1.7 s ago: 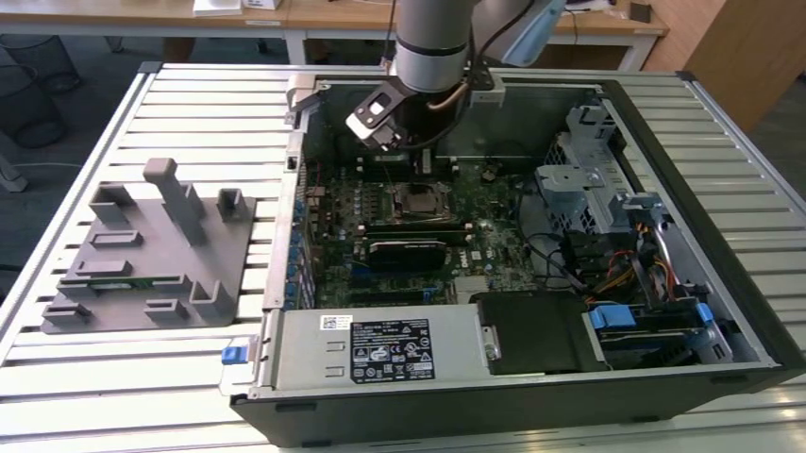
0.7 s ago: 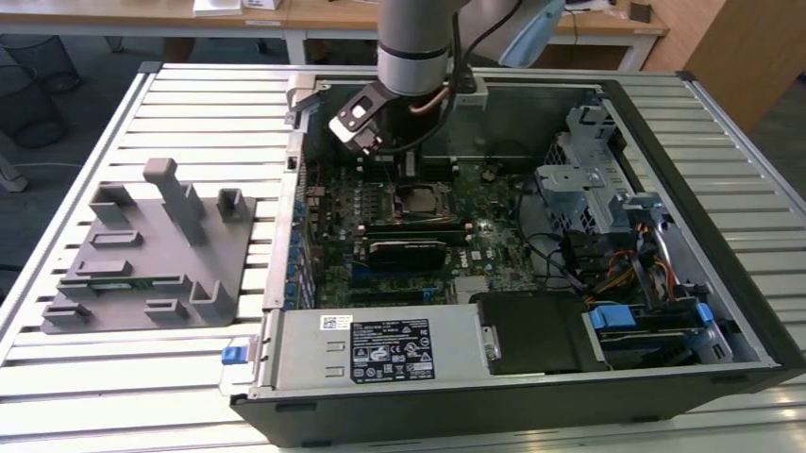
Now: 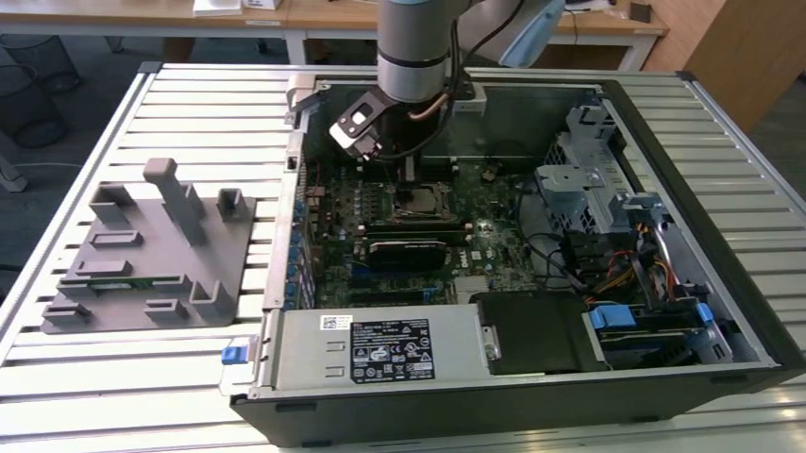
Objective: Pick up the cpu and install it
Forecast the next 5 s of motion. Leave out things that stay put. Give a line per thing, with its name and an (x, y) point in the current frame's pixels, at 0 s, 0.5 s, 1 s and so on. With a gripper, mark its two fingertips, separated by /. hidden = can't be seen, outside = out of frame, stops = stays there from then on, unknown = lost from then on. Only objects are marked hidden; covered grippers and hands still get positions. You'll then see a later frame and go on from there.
gripper: (402, 205)/(402, 204) (403, 205)/(403, 205) (405, 205)/(405, 205) (408, 205)/(408, 204) (412, 205)/(412, 205) (412, 204)/(412, 204) (412, 201)/(412, 200) (413, 197)/(413, 197) (413, 198)/(413, 197) (417, 198)/(417, 197) (421, 198)/(421, 197)

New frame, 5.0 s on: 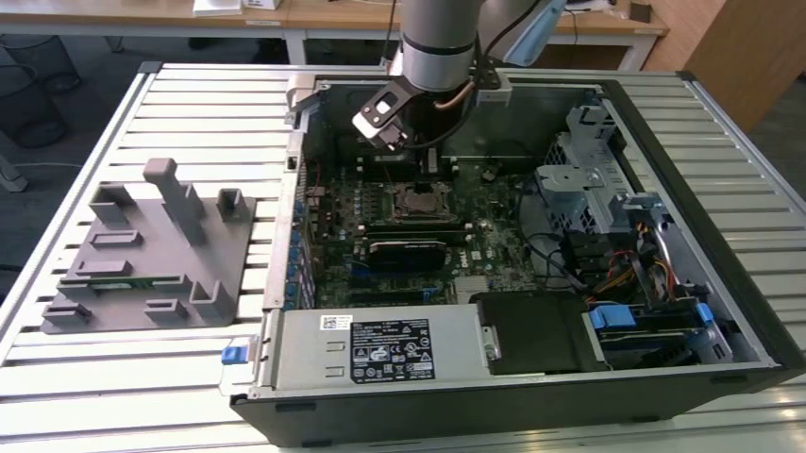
gripper: (421, 198)/(421, 197) (422, 198)/(422, 198) (420, 199)/(420, 199) (420, 197)/(420, 197) (420, 192)/(420, 191) (420, 186)/(420, 186) (420, 180)/(420, 180) (413, 179)/(413, 179) (402, 179)/(402, 179) stops

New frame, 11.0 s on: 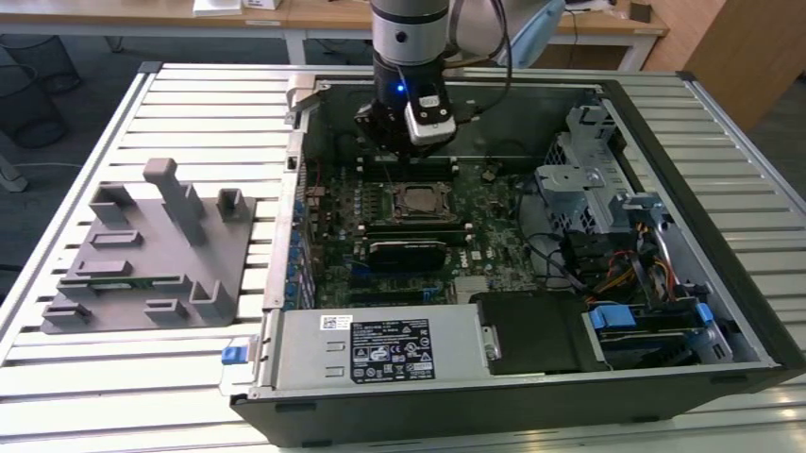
gripper: (404, 181)/(404, 181) (404, 181)/(404, 181) (404, 181)/(404, 181) (404, 181)/(404, 181) (403, 180)/(402, 180) (397, 180)/(397, 180) (386, 180)/(386, 180) (378, 180)/(377, 180) (372, 180)/(372, 180) stops

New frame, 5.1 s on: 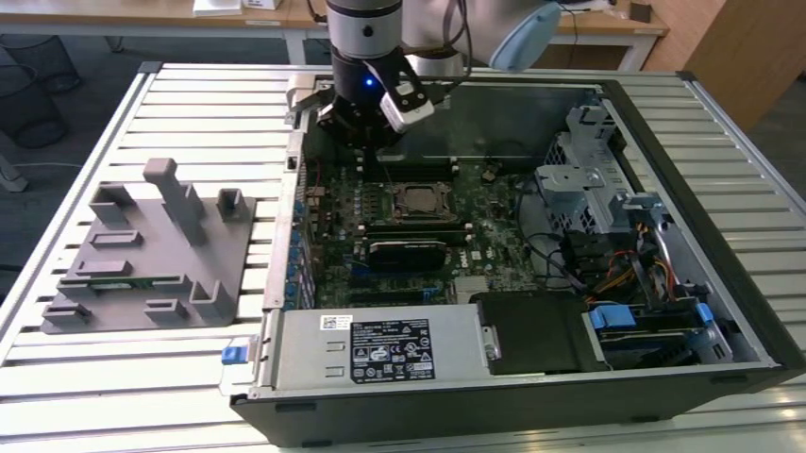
metal CPU socket lever: (385, 170) (388, 169) (391, 168) (394, 167) (410, 173) stops
gripper: (370, 174)/(369, 174) (370, 170)/(369, 170) (374, 169)/(374, 169) (384, 169)/(384, 169) (391, 169)/(390, 169) (400, 169)/(399, 169) (404, 168)/(403, 168) (404, 170)/(404, 171) (405, 173)/(405, 173) stops

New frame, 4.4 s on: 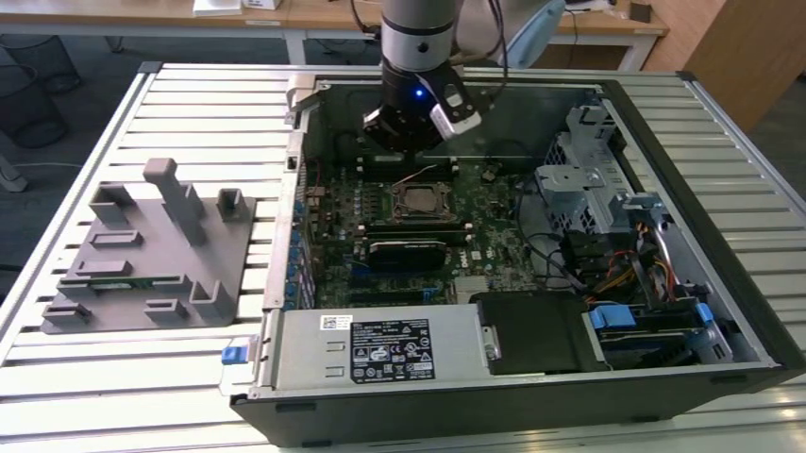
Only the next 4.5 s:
gripper: (407, 175)/(406, 175) (409, 177)/(408, 177) (411, 178)/(411, 178) (414, 179)/(413, 179) (416, 179)/(416, 179) (418, 181)/(418, 181) (420, 182)/(420, 182) stops

